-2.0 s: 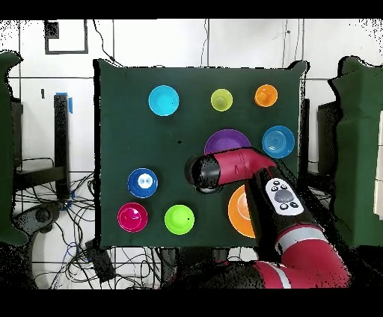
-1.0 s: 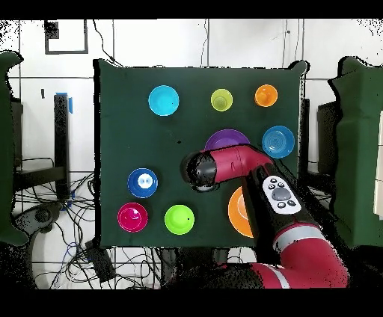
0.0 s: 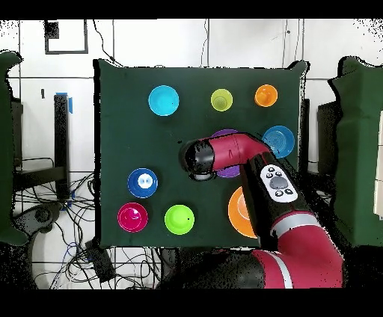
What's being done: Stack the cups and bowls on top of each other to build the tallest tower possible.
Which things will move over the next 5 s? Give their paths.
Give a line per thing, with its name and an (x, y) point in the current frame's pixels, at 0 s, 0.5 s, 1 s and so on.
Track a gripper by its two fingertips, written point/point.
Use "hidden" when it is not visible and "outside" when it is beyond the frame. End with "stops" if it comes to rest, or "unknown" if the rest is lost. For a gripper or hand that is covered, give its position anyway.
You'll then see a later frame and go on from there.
large purple bowl: (227, 153) (227, 158) (227, 161) stops
gripper: (195, 165)/(206, 164) (191, 158)/(202, 157) (191, 155)/(202, 154) (194, 155)/(205, 153) (193, 153)/(204, 151) (194, 152)/(206, 151) (194, 152)/(205, 151) (195, 153)/(206, 152) stops

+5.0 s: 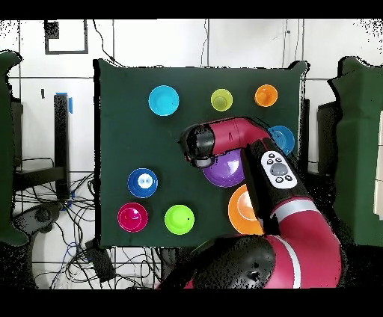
large purple bowl: (226, 163) (226, 163) (226, 163) (225, 163) (225, 162) (225, 161) (225, 159) (221, 153) (213, 151) (202, 157) (192, 164)
gripper: (196, 156)/(207, 154) (196, 161)/(207, 159) (196, 163)/(206, 160) (201, 160)/(203, 160) (201, 160)/(203, 160) (202, 159)/(204, 159) (202, 156)/(203, 156) (198, 152)/(199, 152) (193, 153)/(193, 153) (179, 162)/(179, 162) (171, 170)/(171, 170)

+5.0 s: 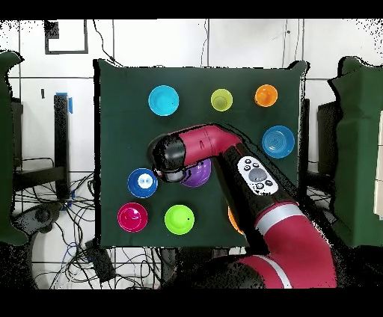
large purple bowl: (192, 164) (185, 163) (179, 164) (172, 166) (157, 173) (145, 182) (142, 186) (144, 186) (141, 188) (134, 191) (124, 194)
gripper: (171, 170)/(171, 170) (164, 170)/(164, 170) (159, 172)/(159, 172) (155, 172)/(155, 172) (139, 182)/(139, 182) (123, 191)/(123, 191) (117, 197)/(117, 197) (122, 199)/(122, 199) (120, 201)/(120, 201) (111, 204)/(111, 204) (101, 208)/(101, 208)

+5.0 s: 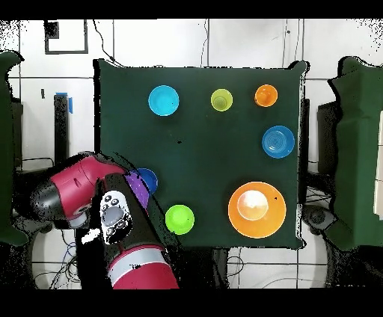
large purple bowl: (124, 194) (133, 187) (153, 169) (171, 149) stops
small dark blue bowl: (142, 183) (143, 183) (145, 184) (139, 189) (150, 188) (148, 184) (148, 182) (148, 182) (148, 182) hidden hidden
gripper: (101, 208)/(101, 208) (109, 202)/(109, 202) (125, 182)/(136, 178) (159, 156)/(171, 153) (162, 156)/(174, 154) (140, 161)/(152, 157) (119, 170)/(130, 165) (115, 184)/(125, 179) stops

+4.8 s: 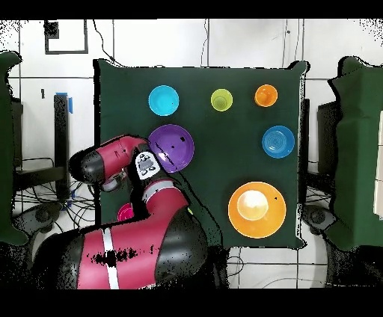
gripper: (115, 183)/(125, 178) (114, 182)/(124, 177) (114, 181)/(124, 177) (114, 181)/(124, 176) (114, 180)/(124, 176) (114, 179)/(124, 175) (114, 178)/(124, 175) (113, 177)/(123, 174) (113, 177)/(123, 173) (113, 177)/(123, 173) (112, 174)/(122, 170)

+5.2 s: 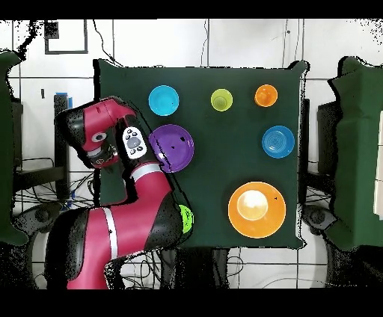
gripper: (110, 169)/(120, 166) (102, 146)/(112, 142) (100, 134)/(110, 130) (104, 124)/(114, 120) (112, 119)/(122, 115) (117, 131)/(126, 126) (116, 138)/(126, 132) stops

